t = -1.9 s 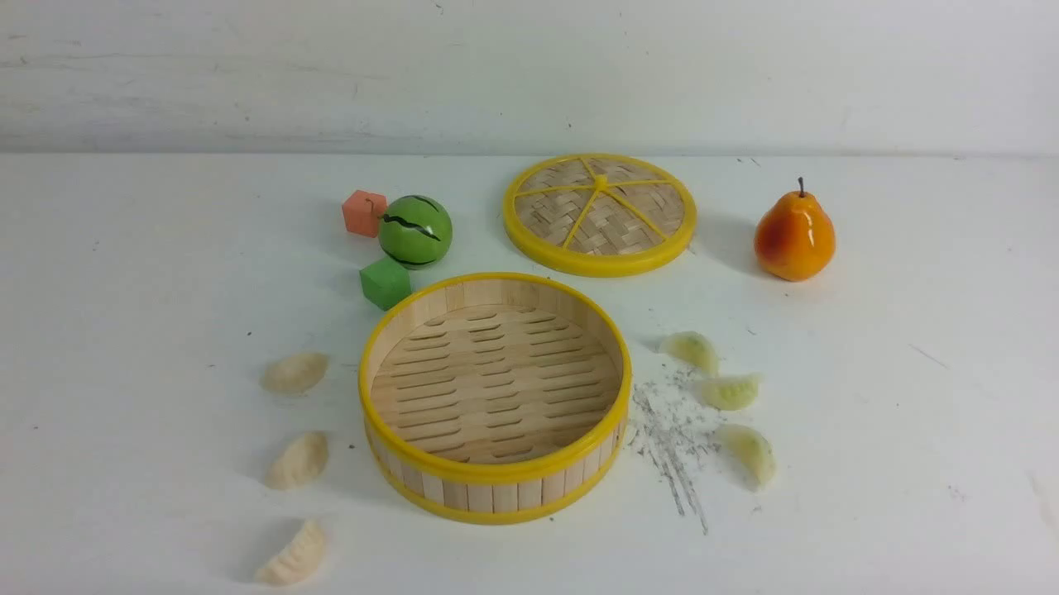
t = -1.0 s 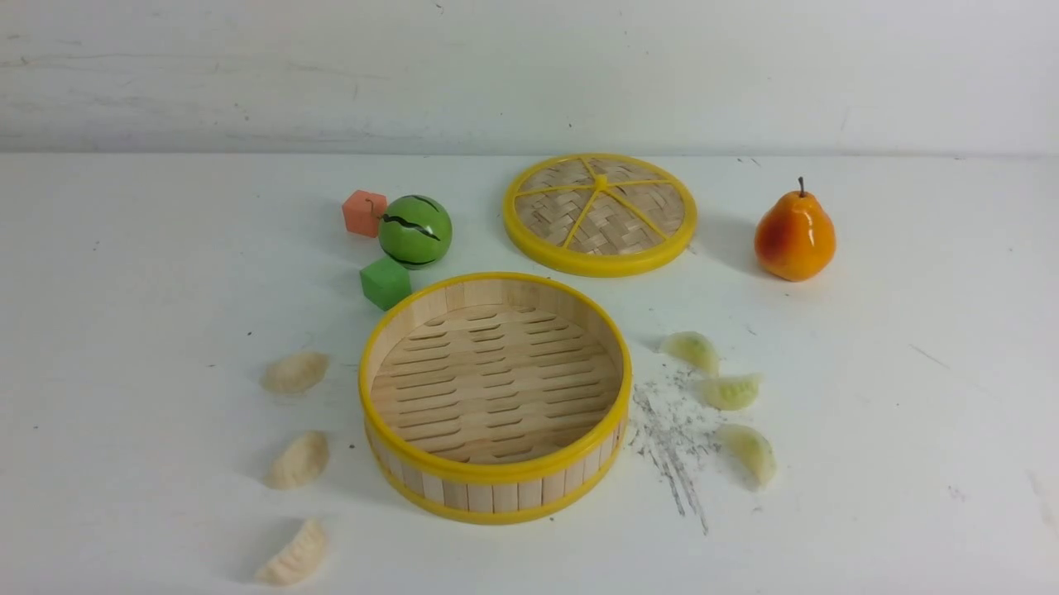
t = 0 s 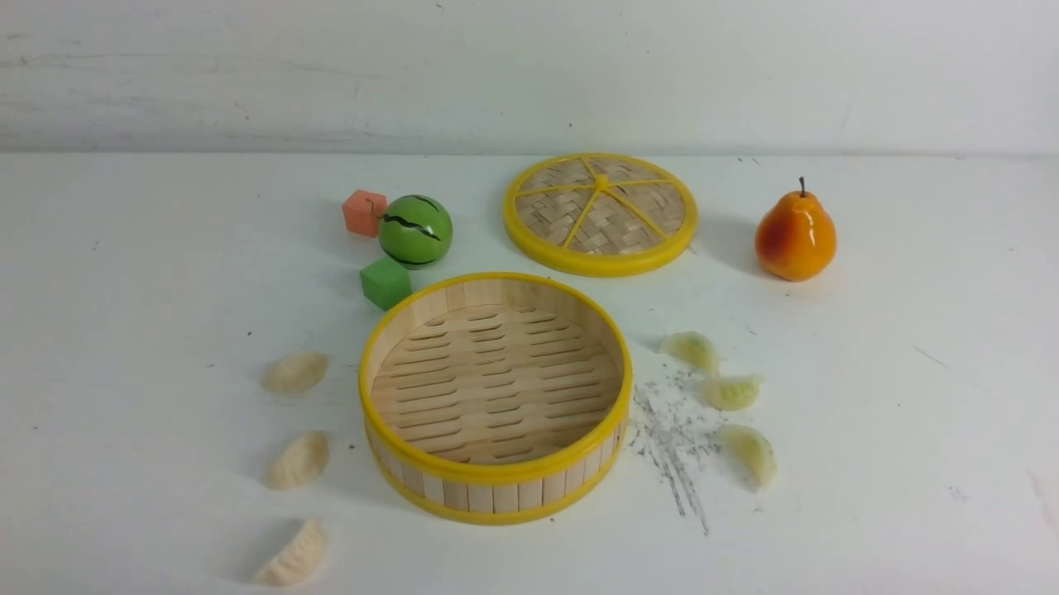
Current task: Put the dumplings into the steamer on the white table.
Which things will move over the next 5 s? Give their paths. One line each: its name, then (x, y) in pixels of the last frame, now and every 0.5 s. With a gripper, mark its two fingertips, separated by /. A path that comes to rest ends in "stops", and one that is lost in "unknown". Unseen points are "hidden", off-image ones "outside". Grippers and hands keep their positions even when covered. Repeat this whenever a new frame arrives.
white dumpling: (295, 374) (295, 374) (295, 374) (295, 374) (295, 374) (294, 375) (287, 372) (305, 343) (443, 299) (439, 347) (442, 350)
robot's left gripper: outside outside outside (67, 245)/(67, 245) (221, 280)/(225, 279) (272, 329)/(315, 336) (288, 362)/(306, 367) (279, 305)/(301, 304) (449, 290)/(471, 287) (432, 335)/(458, 329) (352, 224)/(405, 224)
robot's right gripper: outside outside outside (1057, 434)/(1057, 434) (885, 524)/(886, 524) (851, 524)/(851, 523) (845, 514)/(846, 513) stops

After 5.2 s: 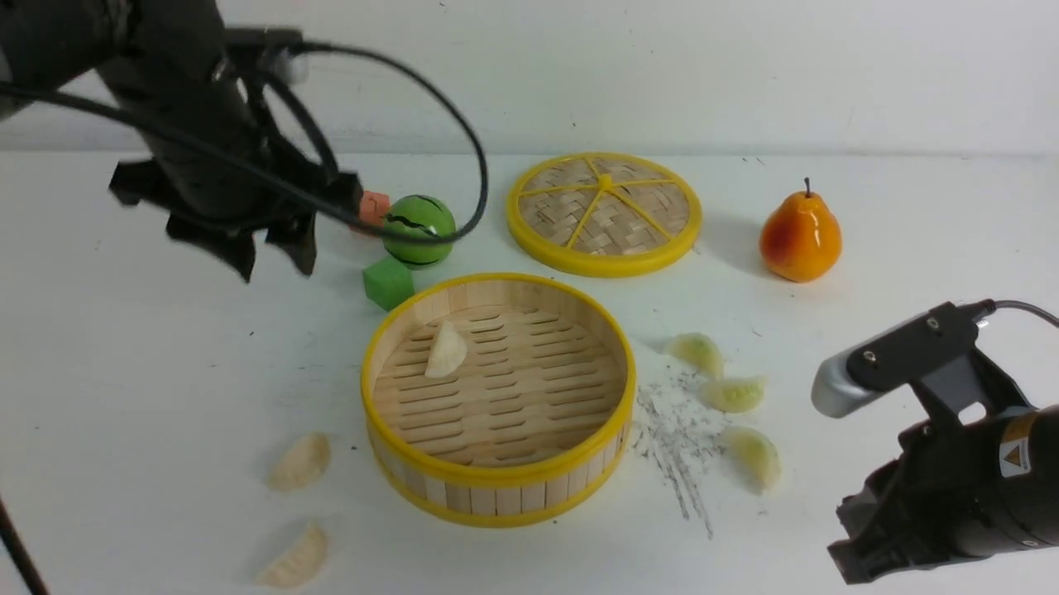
white dumpling: (298, 461) (298, 461) (290, 465) (318, 428) (475, 297) (496, 333) (496, 349) stops
white dumpling: (295, 557) (295, 557) (295, 557) (295, 557) (295, 557) (295, 557) (295, 557) (295, 557) (302, 542) (340, 465) (379, 389)
robot's left gripper: (259, 260)/(313, 263) (305, 421)/(349, 432) (288, 454)/(323, 465) (269, 408)/(297, 415) (494, 288)/(521, 284) (490, 327)/(515, 323) (474, 274)/(523, 266) (316, 303)/(365, 314) (293, 515)/(337, 530) (286, 542)/(328, 552) (311, 486)/(335, 490)
robot's right gripper: (843, 521)/(848, 518) (840, 519)/(846, 515) (839, 520)/(845, 516) (840, 523)/(847, 518) (826, 516)/(834, 512) (822, 518)/(831, 513) stops

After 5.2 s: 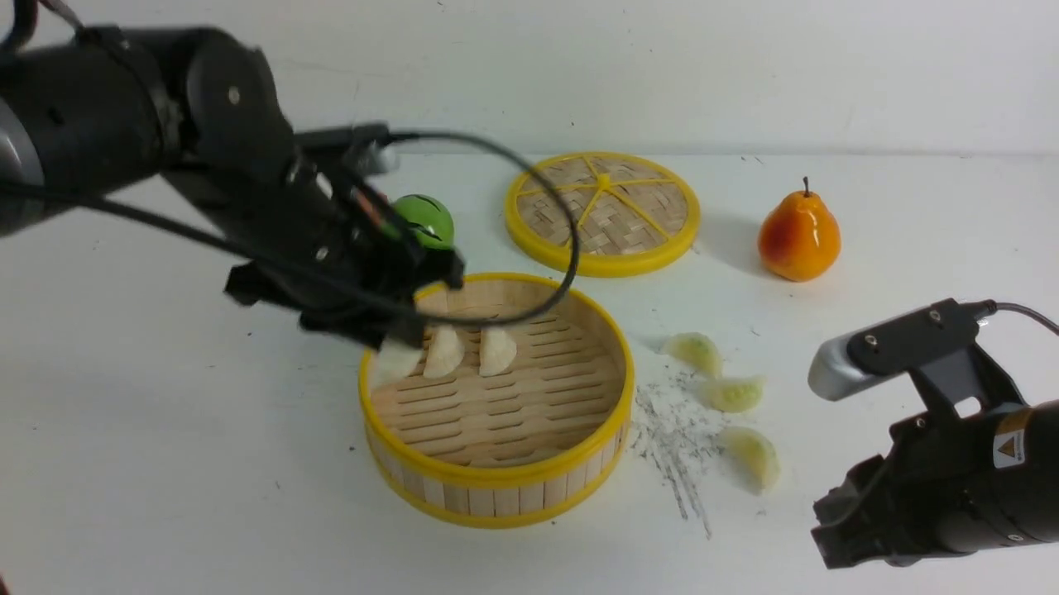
white dumpling: (394, 359) (492, 348) (548, 347) stops
green dumpling: (750, 455) (750, 455) (750, 455) (750, 455) (750, 455) (750, 455) (759, 464) (648, 393) (546, 360) (508, 391) (470, 423)
robot's left gripper: (393, 345)/(417, 343) (550, 304)/(571, 301) (550, 346)/(573, 341) (545, 277)/(584, 271) (299, 15)/(299, 15) outside outside outside outside outside outside
robot's right gripper: (818, 518)/(834, 510) (817, 524)/(834, 515) (818, 529)/(837, 519) (819, 522)/(839, 511) (833, 503)/(861, 490) (745, 413)/(783, 397) (730, 452)/(756, 442) (686, 359)/(708, 351) (446, 385)/(468, 375) (433, 409)/(471, 394) (564, 265)/(611, 235)

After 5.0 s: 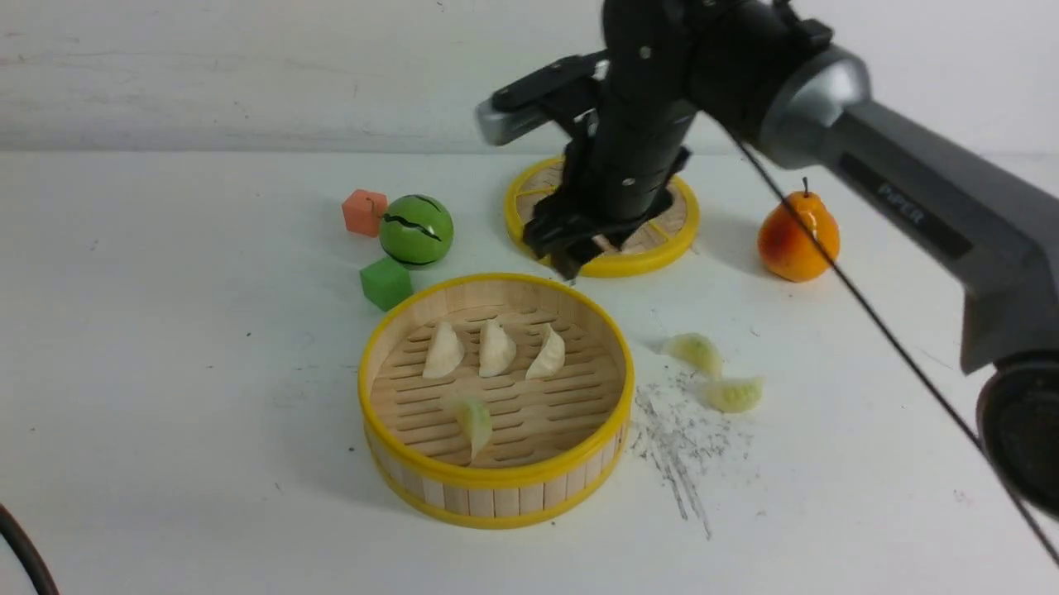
green dumpling: (692, 350) (692, 350) (700, 357) (625, 376) (551, 395) (526, 408) stops
green dumpling: (730, 393) (730, 393) (730, 393) (730, 393) (730, 393) (730, 393) (730, 393) (730, 392) (728, 393) (717, 402) (707, 407)
robot's right gripper: (564, 265)/(611, 235) (671, 295)/(712, 285) (678, 362)/(700, 349) (662, 254)/(685, 247) (521, 379)/(542, 369) (491, 407)/(531, 389) (672, 248)/(729, 234) (712, 363)/(768, 367) (696, 361)/(748, 372) (708, 386)/(746, 384) (677, 386)/(709, 382)

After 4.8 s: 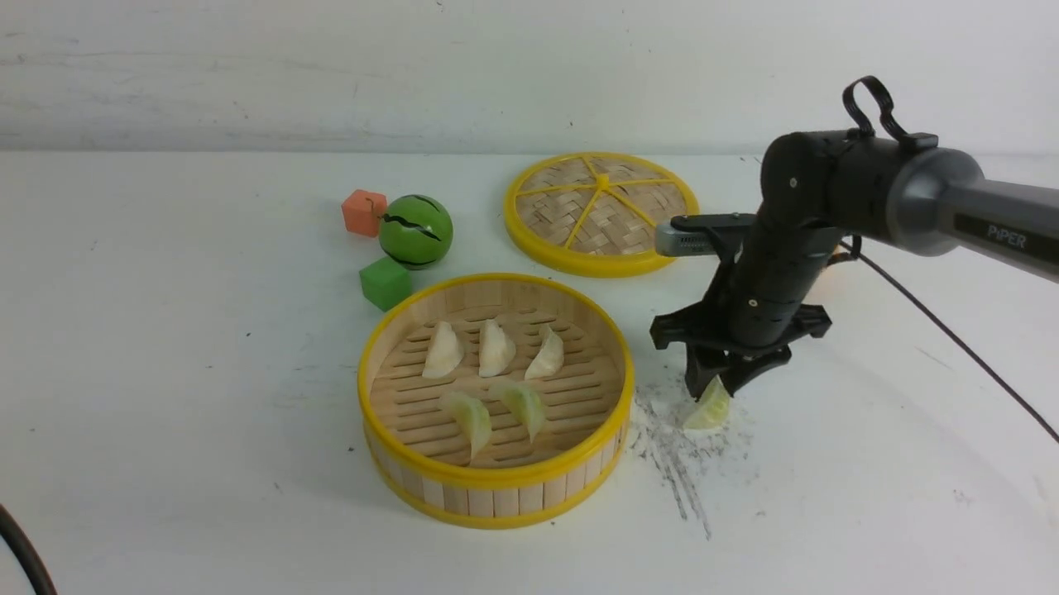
green dumpling: (708, 407) (705, 407) (684, 353) (664, 299) (622, 337) (580, 375) (554, 398) stops
robot's right gripper: (689, 390)/(723, 387) (674, 391)/(719, 388) (692, 404)/(714, 402) (649, 292)/(671, 288) (550, 387)/(568, 377) (552, 402)/(594, 381) (710, 53)/(716, 50) outside outside (990, 567)/(993, 565) outside

